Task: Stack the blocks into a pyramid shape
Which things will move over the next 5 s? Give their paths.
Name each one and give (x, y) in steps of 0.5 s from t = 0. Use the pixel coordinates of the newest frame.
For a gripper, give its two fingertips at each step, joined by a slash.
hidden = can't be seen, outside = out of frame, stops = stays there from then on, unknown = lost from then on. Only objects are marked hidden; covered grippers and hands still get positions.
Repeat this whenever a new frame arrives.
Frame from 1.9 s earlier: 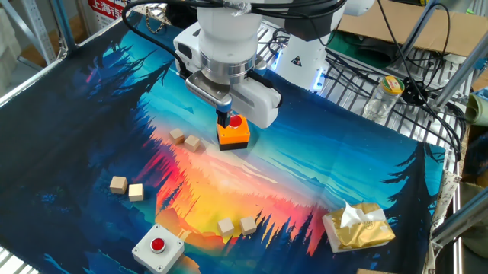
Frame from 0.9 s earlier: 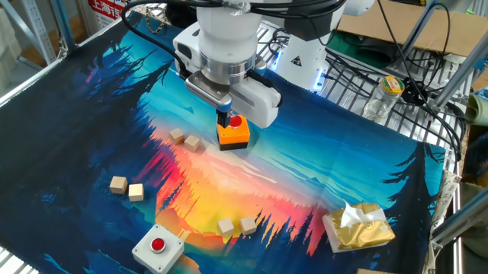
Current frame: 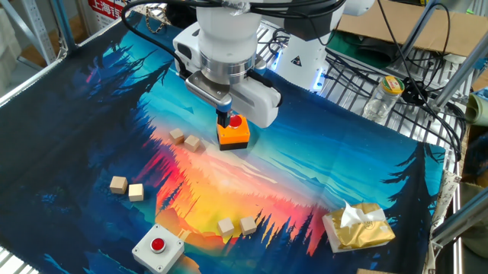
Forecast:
gripper: (224, 124)/(224, 124) (224, 124)/(224, 124) (224, 124)/(224, 124) (224, 124)/(224, 124) (223, 125)/(223, 125) (218, 134)/(218, 134) (213, 141)/(213, 141) (205, 142)/(205, 142) stops

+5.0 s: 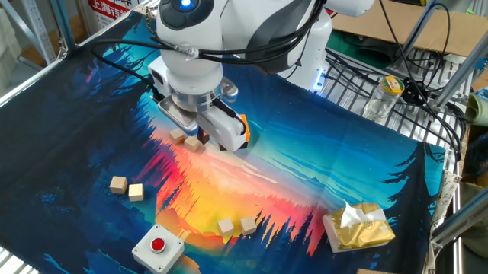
gripper: (204, 140)/(204, 140) (204, 140)/(204, 140) (194, 153)/(194, 153) (185, 167)/(185, 167) (179, 172)/(179, 172) (179, 171)/(179, 171) (180, 170)/(180, 170) (184, 152)/(184, 152) (193, 136)/(193, 136) (192, 127)/(192, 127) (192, 129)/(192, 129)

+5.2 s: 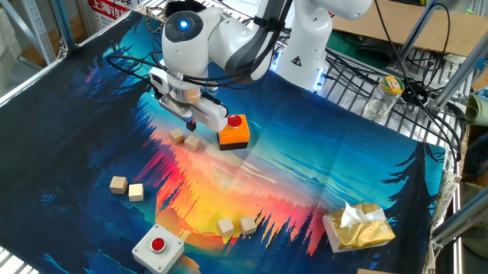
gripper: (192, 129)/(192, 129) (195, 131)/(195, 131) (196, 133)/(196, 133) (196, 133)/(196, 133) (196, 133)/(196, 133) (185, 128)/(208, 144) (190, 132)/(212, 149) stops

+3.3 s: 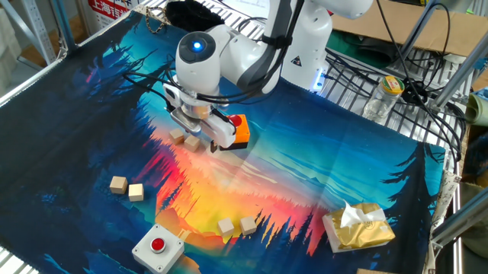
gripper: (191, 132)/(213, 150) (189, 134)/(212, 151) (188, 136)/(211, 152) (187, 136)/(211, 152) (186, 136)/(210, 151) (181, 136)/(206, 150) (181, 136)/(206, 150) (181, 136)/(206, 150) (181, 136)/(206, 150) (190, 141)/(197, 145) (190, 141)/(197, 145)

